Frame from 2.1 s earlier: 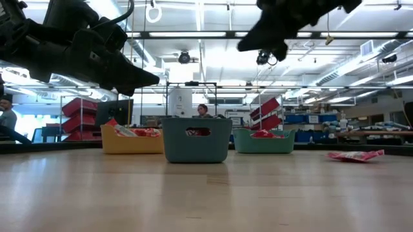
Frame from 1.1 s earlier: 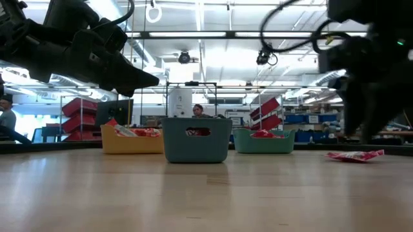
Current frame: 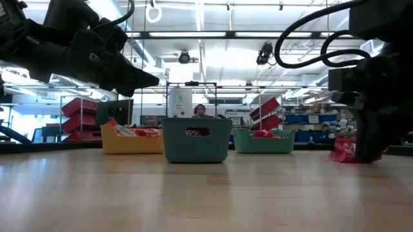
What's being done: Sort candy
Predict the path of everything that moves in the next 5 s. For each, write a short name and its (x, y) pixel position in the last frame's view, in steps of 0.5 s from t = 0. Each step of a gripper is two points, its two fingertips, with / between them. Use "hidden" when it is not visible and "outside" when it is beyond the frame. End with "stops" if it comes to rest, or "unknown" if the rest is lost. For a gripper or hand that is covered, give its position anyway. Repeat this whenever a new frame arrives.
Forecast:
red candy packet: (356, 151) (261, 90) (211, 92) (196, 128) (199, 128) stops
red candy packet: hidden hidden hidden hidden hidden hidden hidden hidden hidden (283, 115) (235, 110)
robot's right gripper: (368, 162)/(367, 162) (270, 86)/(270, 86) (211, 82)/(211, 82) (199, 128)/(198, 127) (216, 87)/(211, 92) (372, 123)/(349, 119) outside outside outside (251, 54)/(251, 54) (194, 51)/(194, 51)

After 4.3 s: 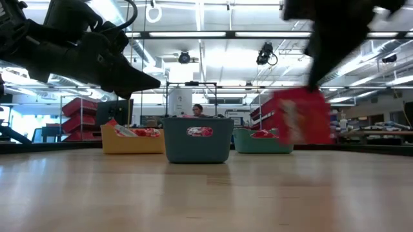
red candy packet: (301, 117) (254, 112) (207, 108) (182, 109) (190, 118) (192, 121) (194, 124) (194, 128) (195, 130) stops
robot's left gripper: (159, 84)/(159, 84) (159, 84)/(159, 84) (159, 86)/(159, 86) (159, 86)/(159, 86) (159, 86)/(159, 86) (161, 88)/(161, 88) (139, 103)/(139, 103) (153, 122)/(153, 123) (153, 135)/(153, 135) (166, 131)/(166, 131) (162, 110)/(162, 110)
robot's right gripper: (310, 91)/(310, 91) (209, 26)/(209, 26) (187, 70)/(187, 70) (197, 98)/(197, 98) (206, 113)/(210, 116) (205, 88)/(209, 94) (212, 114)/(212, 114) (196, 129)/(196, 129) (194, 126)/(194, 126) (195, 125)/(195, 125) (198, 126)/(198, 126)

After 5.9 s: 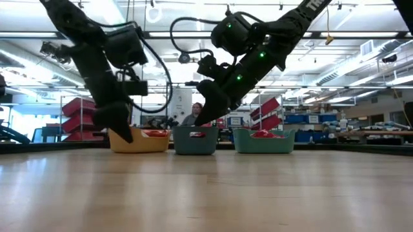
yellow plastic basket: (139, 140) (146, 140) (146, 140) (146, 140) (148, 140) (152, 140) stops
robot's left gripper: (130, 141)/(130, 141) (154, 143)/(154, 143) (161, 110)/(161, 110) (136, 122)/(136, 122) (142, 135)/(142, 135) (151, 137)/(151, 137) (154, 135)/(154, 135) (169, 120)/(169, 120) (180, 127)/(180, 127) (191, 146)/(191, 146) (192, 139)/(192, 139)
robot's right gripper: (196, 124)/(196, 124) (194, 107)/(194, 107) (190, 131)/(190, 131) (191, 129)/(191, 129) (194, 126)/(194, 126) (255, 112)/(255, 112) (316, 131)/(316, 131) (295, 150)/(295, 150) (287, 127)/(287, 127) (302, 124)/(302, 124) (294, 135)/(294, 135)

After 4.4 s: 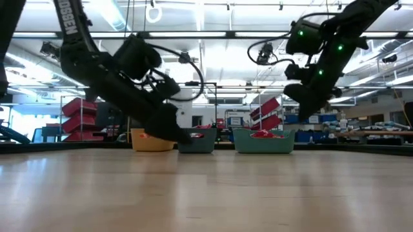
green plastic basket: (264, 141) (262, 141) (260, 141) (259, 141) (259, 141) (259, 141) (259, 141) (257, 141) (254, 141) (251, 141) (248, 141)
robot's left gripper: (191, 142)/(191, 142) (194, 139)/(194, 139) (196, 134)/(196, 134) (206, 119)/(206, 119) (194, 110)/(194, 110) (189, 109)/(189, 109) (189, 109)/(189, 109) (189, 110)/(189, 110) (186, 119)/(186, 119) (206, 135)/(206, 135) (215, 138)/(215, 138)
robot's right gripper: (300, 121)/(300, 121) (296, 132)/(296, 132) (281, 142)/(281, 142) (280, 115)/(280, 115) (270, 110)/(270, 110) (268, 129)/(268, 129) (269, 118)/(269, 118) (280, 145)/(280, 145) (272, 144)/(272, 144) (271, 112)/(271, 112) (282, 133)/(282, 133)

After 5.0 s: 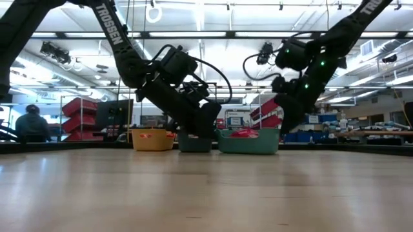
green plastic basket: (248, 141) (247, 140) (247, 140) (248, 140) (245, 140) (240, 140) (235, 140) stops
robot's left gripper: (215, 138)/(215, 138) (219, 133)/(219, 133) (220, 129)/(220, 129) (214, 97)/(214, 97) (190, 93)/(190, 93) (187, 96)/(187, 96) (186, 99)/(186, 99) (186, 99)/(186, 99) (183, 94)/(183, 94) (165, 76)/(165, 76) (143, 74)/(143, 74)
robot's right gripper: (282, 133)/(282, 133) (278, 136)/(278, 136) (275, 132)/(275, 132) (266, 113)/(266, 113) (256, 141)/(256, 141) (243, 136)/(243, 136) (235, 135)/(235, 135) (238, 134)/(238, 134) (234, 130)/(234, 130) (231, 112)/(231, 112) (265, 100)/(265, 100)

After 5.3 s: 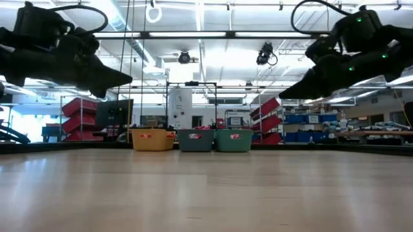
robot's left gripper: (132, 80)/(132, 80) (125, 75)/(125, 75) (114, 69)/(114, 69) (113, 70)/(113, 70) (114, 71)/(114, 71) (114, 72)/(114, 71) (115, 60)/(115, 60) stops
robot's right gripper: (279, 96)/(279, 96) (297, 98)/(297, 98) (305, 93)/(305, 93) (318, 65)/(318, 65) (314, 74)/(314, 74) (312, 85)/(312, 85) stops

